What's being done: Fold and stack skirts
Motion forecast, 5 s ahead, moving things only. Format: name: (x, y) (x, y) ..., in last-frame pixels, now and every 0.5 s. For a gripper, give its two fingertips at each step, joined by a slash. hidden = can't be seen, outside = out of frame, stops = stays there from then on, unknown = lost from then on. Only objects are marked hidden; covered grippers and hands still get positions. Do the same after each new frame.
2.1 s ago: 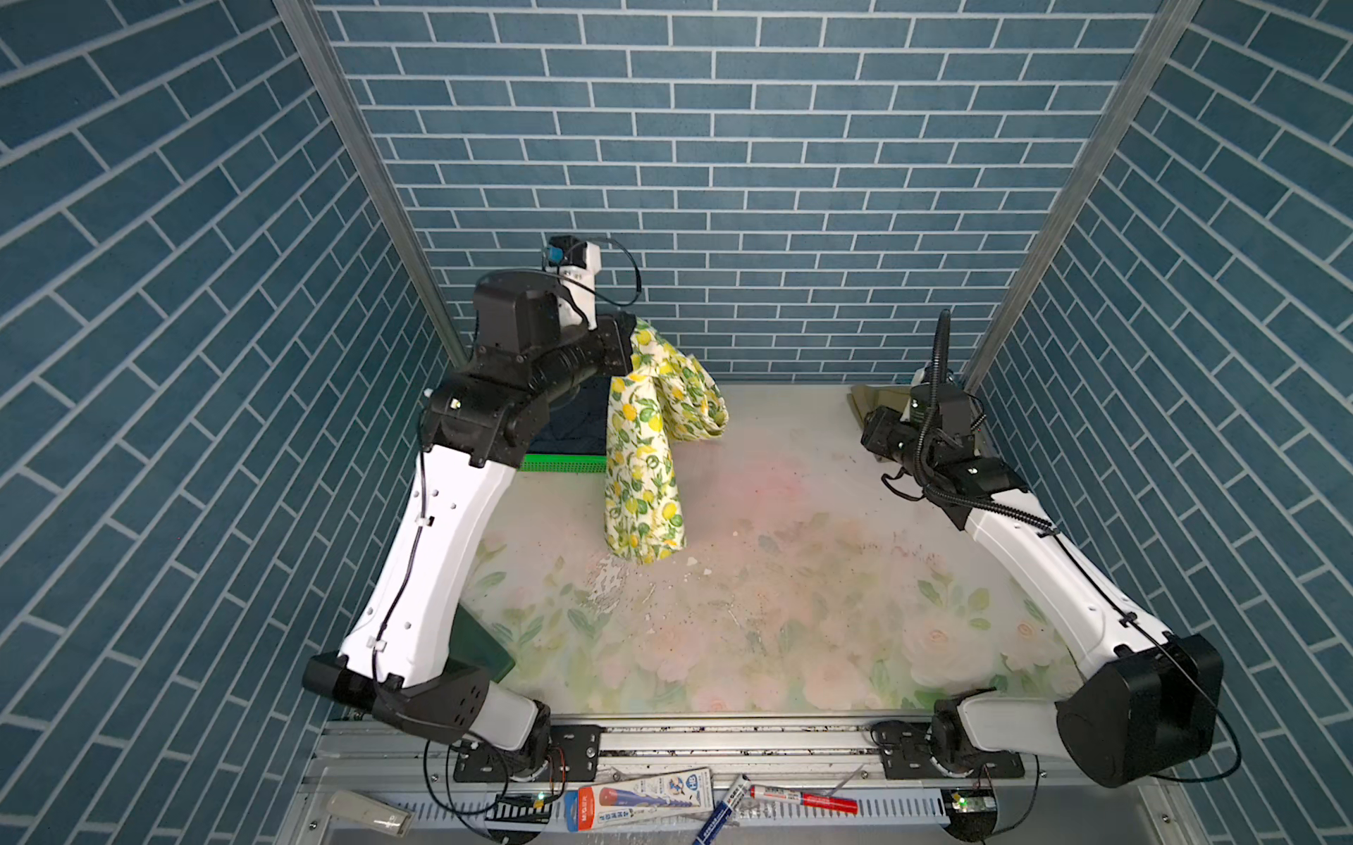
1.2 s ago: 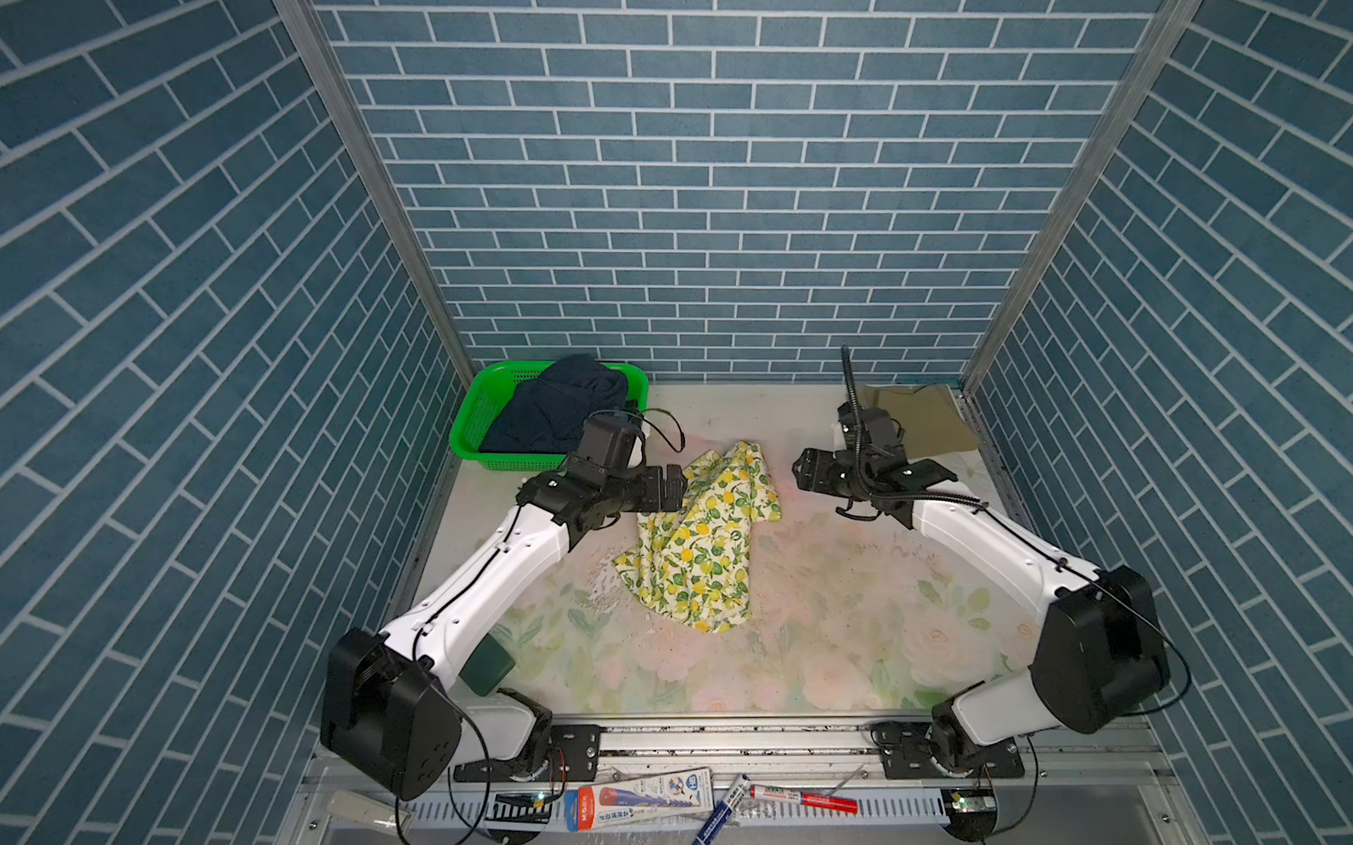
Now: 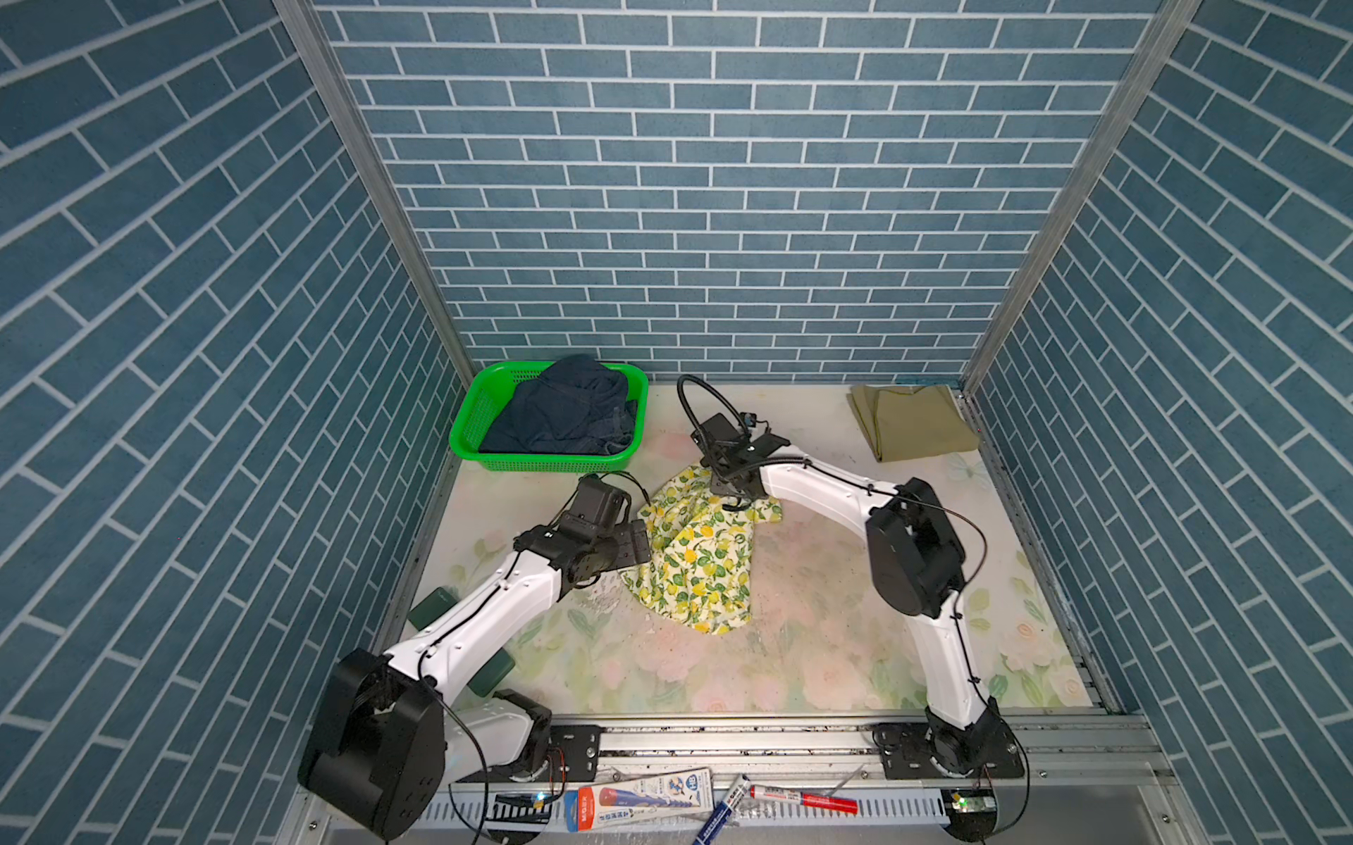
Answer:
lemon-print skirt: (698, 545) (734, 549) stops
robot's left gripper: (595, 552)/(644, 541) (599, 554)/(644, 539) (596, 563)/(641, 549) (615, 560)/(620, 559) stops
robot's right gripper: (740, 478)/(741, 478) (811, 525)/(846, 536) (807, 536)/(845, 544) (789, 551)/(826, 553) (769, 565)/(806, 563) (783, 561)/(784, 561) (764, 567)/(784, 562) (759, 604)/(779, 594) (808, 585)/(809, 585) (847, 603)/(879, 610) (854, 610)/(889, 624)

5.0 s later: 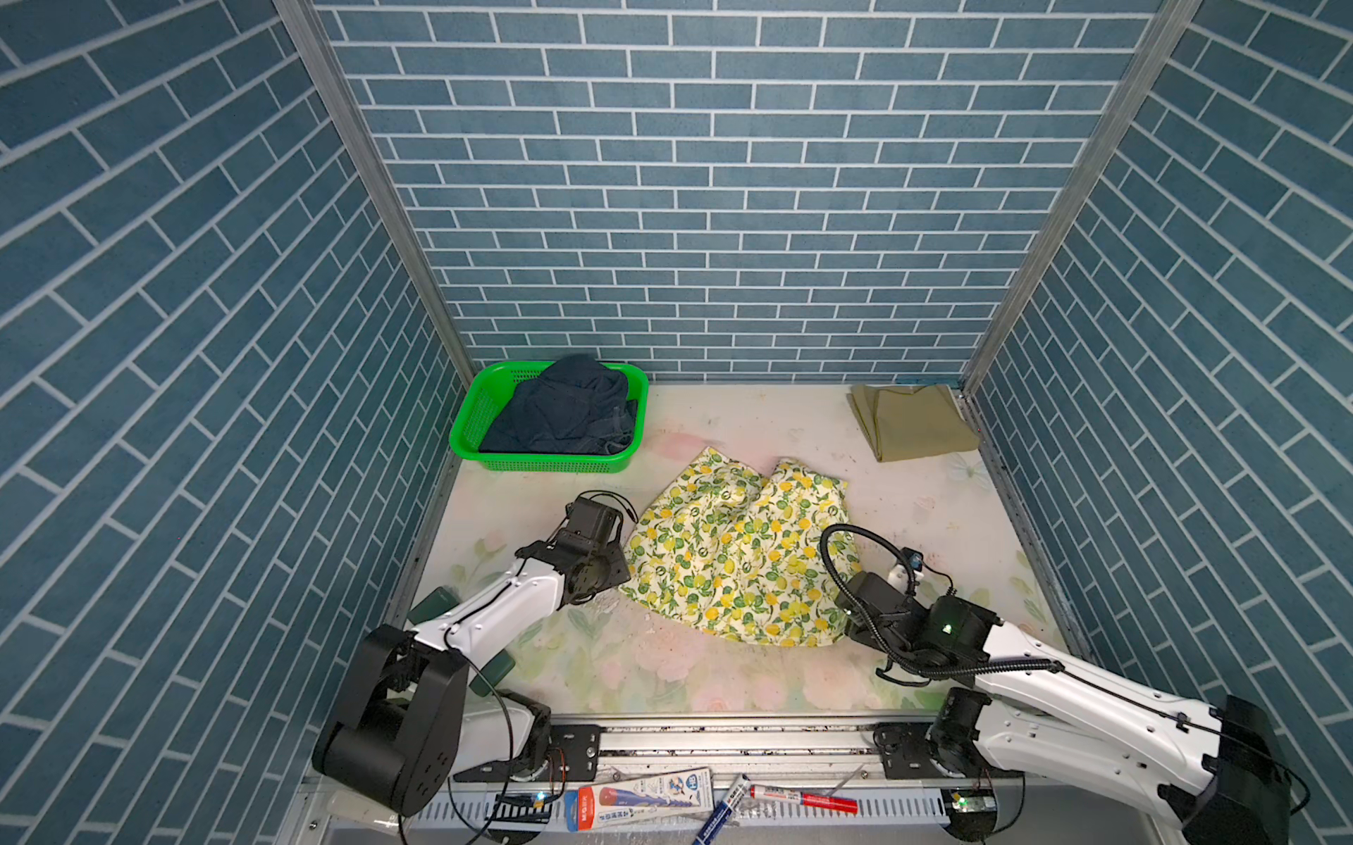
lemon-print skirt: (744, 551) (746, 553) (745, 552) (744, 551) (769, 547) (774, 556) (780, 551) (786, 547) (795, 506) (792, 503) (780, 542)
robot's left gripper: (598, 576)/(623, 566) (593, 586)/(618, 576) (615, 561)/(615, 561) (618, 566)/(618, 566) (611, 530)/(624, 527) (630, 617)/(663, 611) (664, 619)/(687, 616) (684, 616)/(685, 616) (684, 456)/(684, 456) (680, 378)/(680, 378) (660, 560)/(675, 559)
robot's right gripper: (854, 610)/(889, 624) (852, 592)/(887, 606) (853, 621)/(885, 636) (861, 598)/(862, 598) (886, 518)/(887, 518) (884, 542)/(884, 542) (883, 544)/(883, 544) (886, 541)/(886, 541) (920, 441)/(921, 441) (927, 371)/(927, 371) (900, 542)/(925, 552)

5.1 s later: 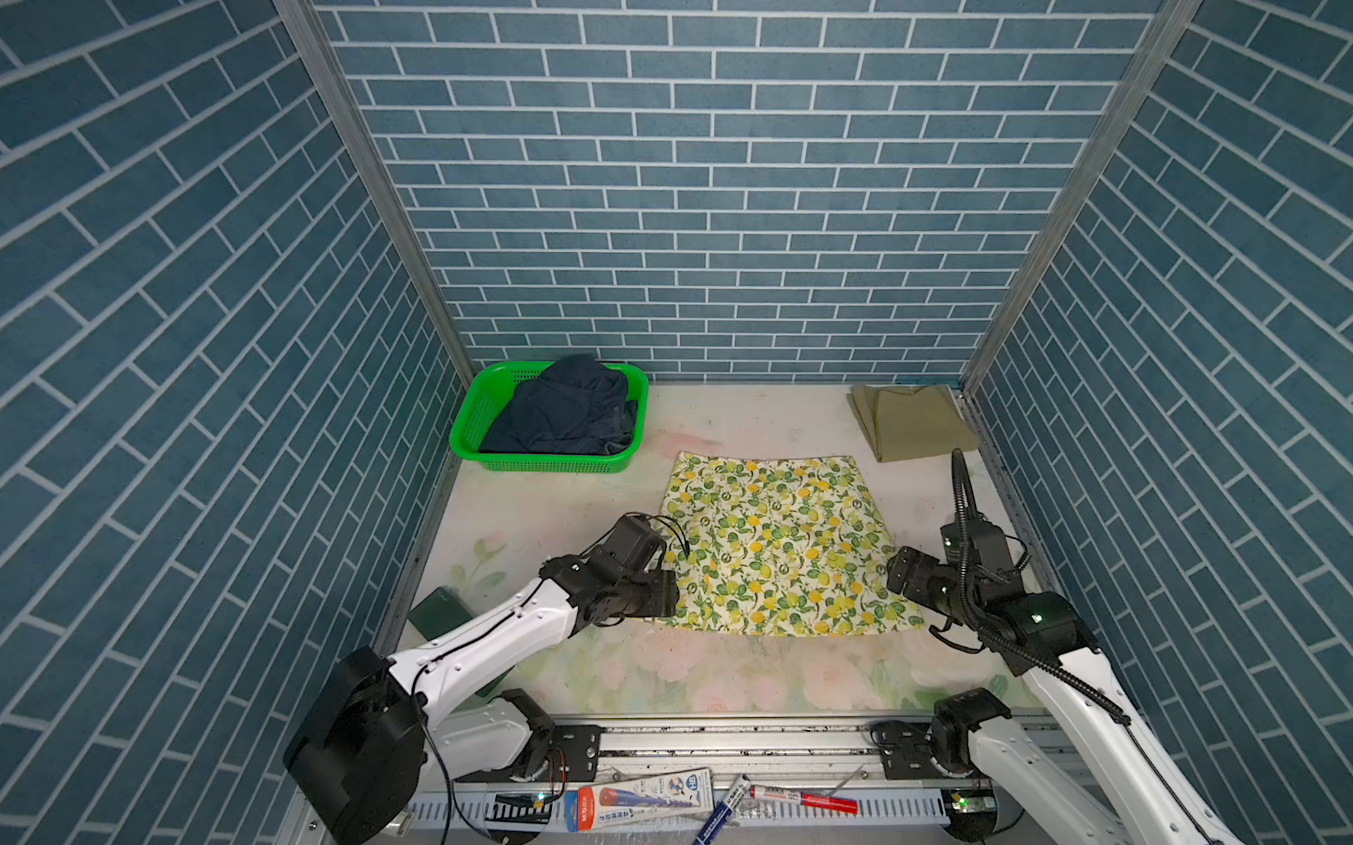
lemon-print skirt: (778, 549) (778, 549) (778, 549) (778, 549) (775, 548) (757, 543) (730, 539) (723, 542) (727, 545) (768, 544) (772, 545)
robot's left gripper: (642, 595)/(678, 594) (631, 580)/(672, 578) (628, 589)/(669, 589) (629, 584)/(668, 581) (626, 592)/(661, 588) (646, 593)/(646, 593) (644, 594)/(644, 594) (639, 598)/(639, 598) (677, 599)/(677, 599) (716, 606)/(753, 609) (635, 592)/(665, 580)
robot's right gripper: (890, 563)/(939, 584) (888, 566)/(930, 587) (897, 594)/(929, 616) (907, 604)/(907, 604) (903, 576)/(904, 576) (847, 530)/(847, 531) (711, 524)/(711, 524) (674, 518)/(704, 521) (796, 469)/(826, 484) (830, 473)/(867, 486) (733, 492)/(761, 487)

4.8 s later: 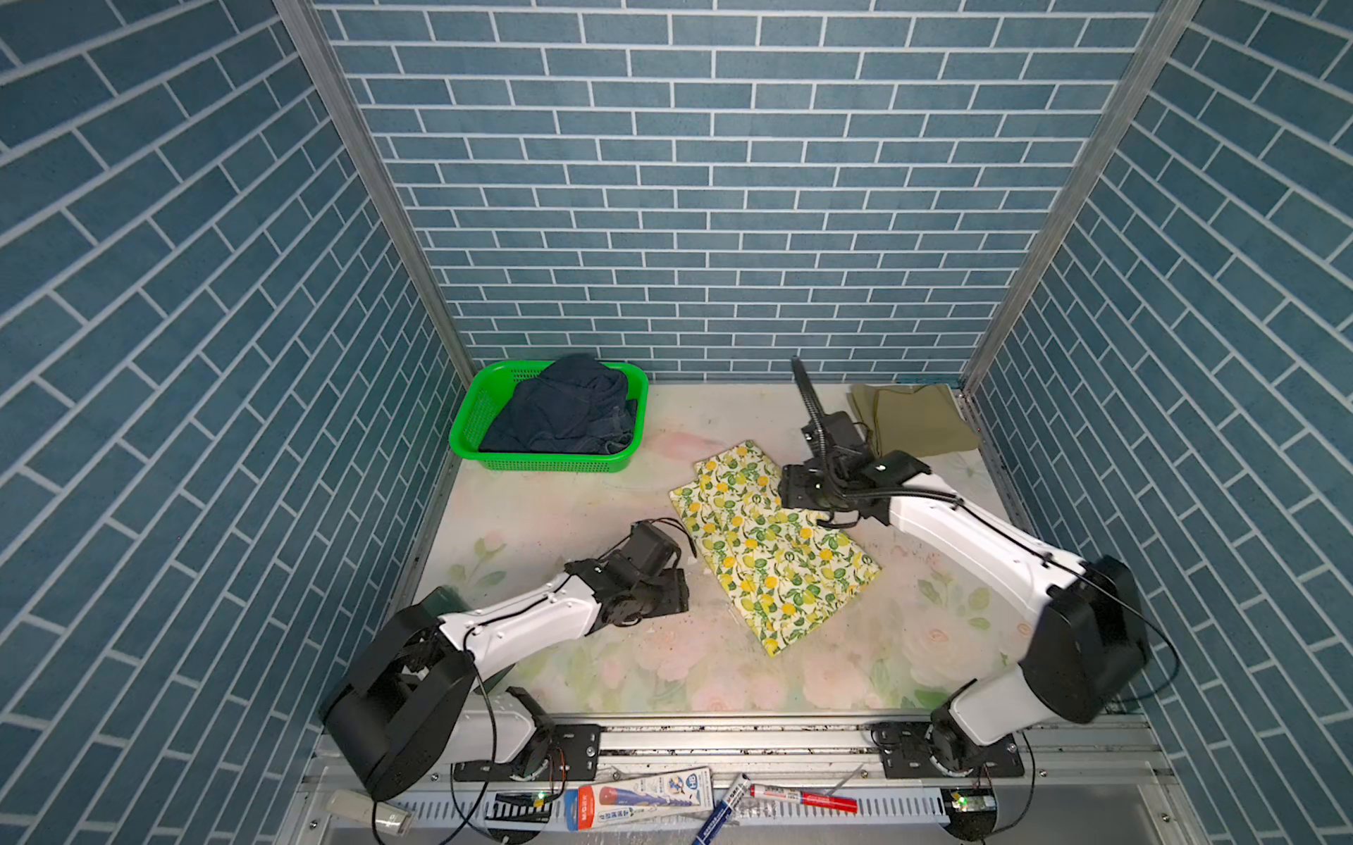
robot's left gripper: (653, 601)/(688, 595) (632, 580)/(660, 567) (630, 578)/(657, 565) (630, 580)/(657, 567) (630, 579)/(656, 567) (630, 580)/(656, 568) (629, 583)/(656, 571) (628, 589)/(653, 576) (629, 589)/(654, 577) (629, 589)/(655, 576) (643, 585)/(671, 578)
robot's right gripper: (778, 489)/(812, 491) (715, 493)/(736, 487) (699, 498)/(716, 493) (713, 500)/(713, 500) (713, 483)/(713, 483) (708, 501)/(708, 500) (702, 518)/(702, 518) (690, 520)/(690, 520) (687, 517)/(688, 517) (701, 531)/(729, 523) (783, 530)/(813, 531)

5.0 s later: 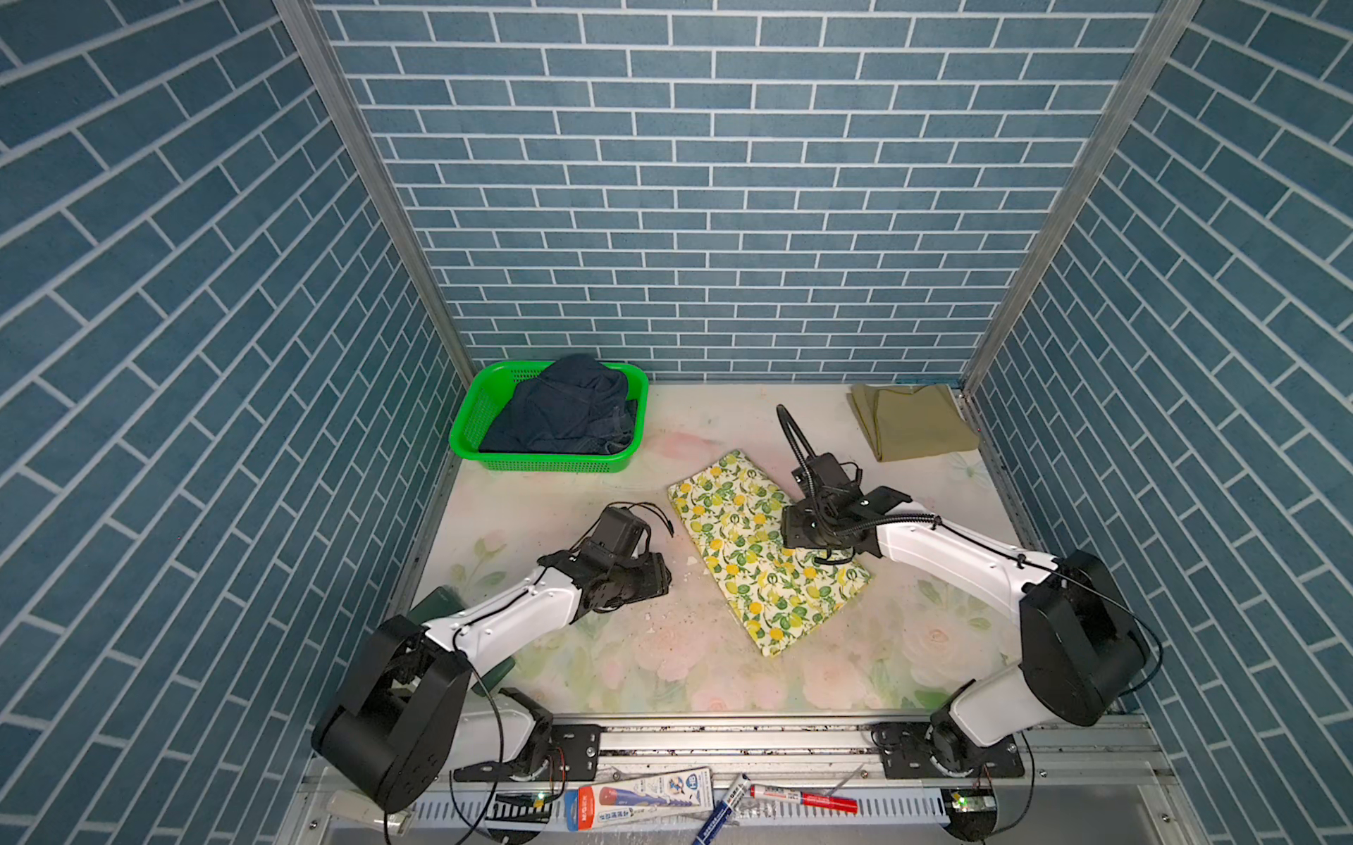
robot's left gripper: (643, 585)/(671, 578) (651, 576)/(680, 571) (650, 573)/(680, 568) (668, 546)/(701, 540) (682, 529)/(704, 524) (691, 526)/(692, 526) (702, 575)/(703, 575) (659, 602)/(694, 584) (663, 536)/(700, 535) (672, 537)/(704, 544) (693, 537)/(694, 537)
robot's right gripper: (783, 529)/(813, 531) (817, 544)/(845, 551) (823, 529)/(850, 534) (829, 517)/(858, 523) (834, 517)/(864, 524) (837, 524)/(866, 531) (840, 550)/(870, 559) (846, 564)/(875, 576) (854, 562)/(883, 576) (853, 573)/(881, 587) (849, 583)/(877, 596)

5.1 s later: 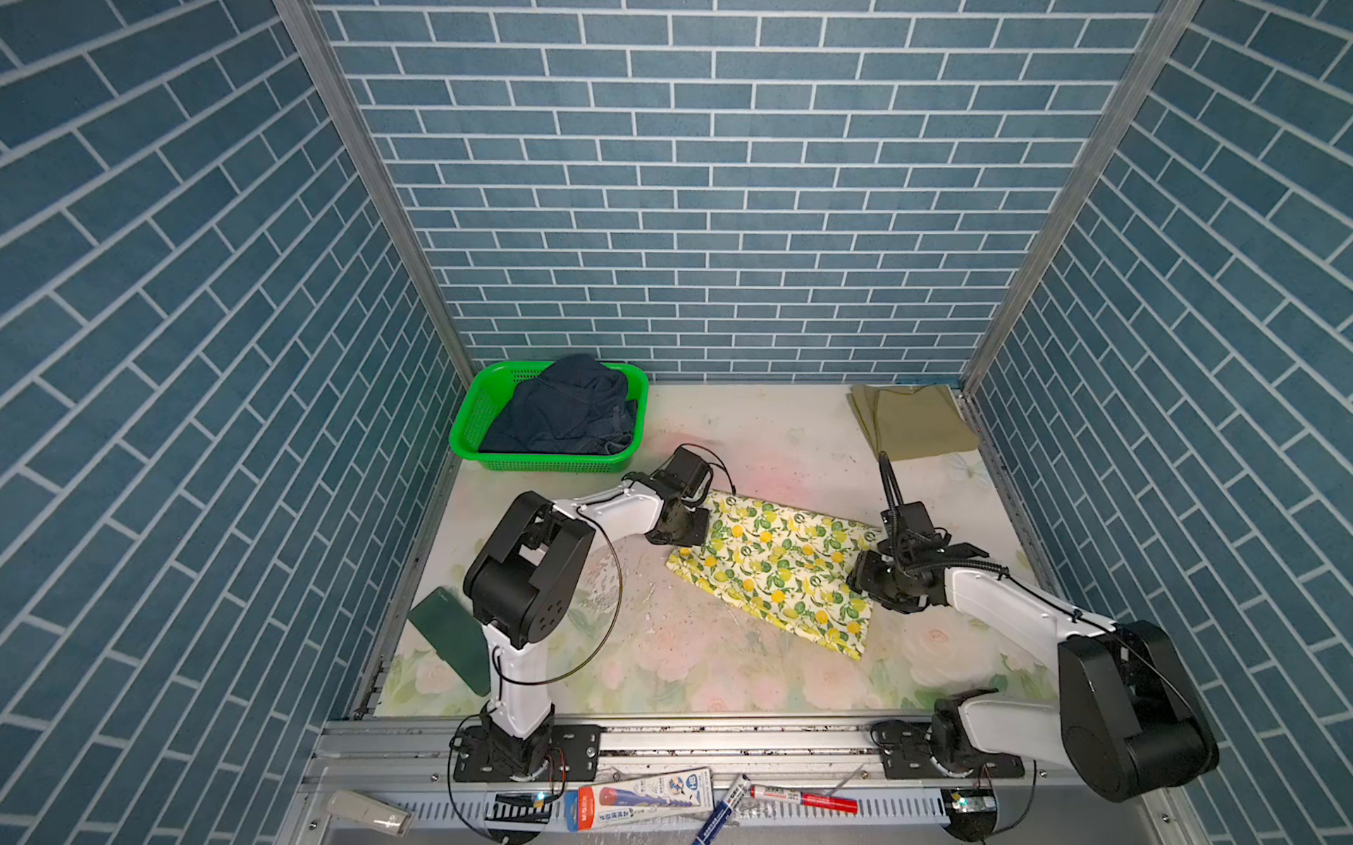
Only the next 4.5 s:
lemon-print skirt: (782, 566) (741, 562) (736, 562) (737, 562) (742, 560) (739, 560) (735, 560) (737, 563) (746, 570) (748, 570)
robot's left gripper: (691, 536)/(692, 536) (645, 555)/(646, 555) (619, 555)/(649, 550) (633, 551)/(656, 548) (658, 546)/(658, 546) (642, 542)/(644, 542) (654, 511)/(656, 511) (707, 519)/(709, 520) (761, 542)/(763, 542) (777, 543)/(782, 544)
robot's right gripper: (848, 581)/(876, 594) (824, 561)/(850, 571) (818, 557)/(843, 566) (818, 557)/(843, 566) (812, 556)/(835, 562) (815, 558)/(836, 566) (802, 554)/(815, 561) (794, 552)/(799, 555) stops

